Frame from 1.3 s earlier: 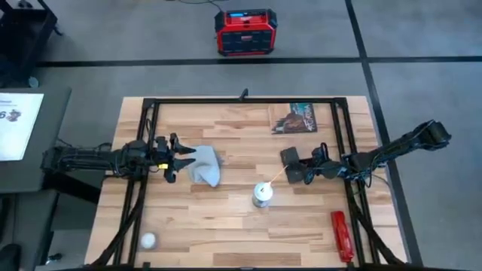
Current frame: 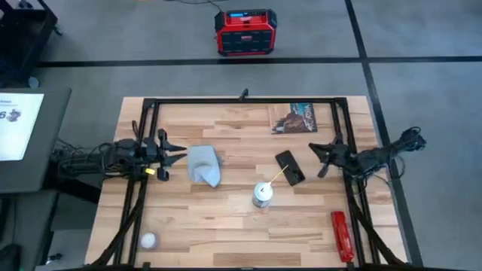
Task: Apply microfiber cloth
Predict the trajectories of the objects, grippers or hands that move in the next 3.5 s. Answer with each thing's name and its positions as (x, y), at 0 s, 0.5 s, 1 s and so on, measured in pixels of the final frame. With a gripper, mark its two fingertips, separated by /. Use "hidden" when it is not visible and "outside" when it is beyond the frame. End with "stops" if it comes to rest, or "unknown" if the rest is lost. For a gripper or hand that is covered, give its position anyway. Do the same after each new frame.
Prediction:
right gripper: (309, 145)/(310, 143) (308, 151)/(308, 149) (307, 152)/(308, 151) (304, 162)/(305, 160) (303, 160)/(303, 159) (302, 148)/(302, 146) stops

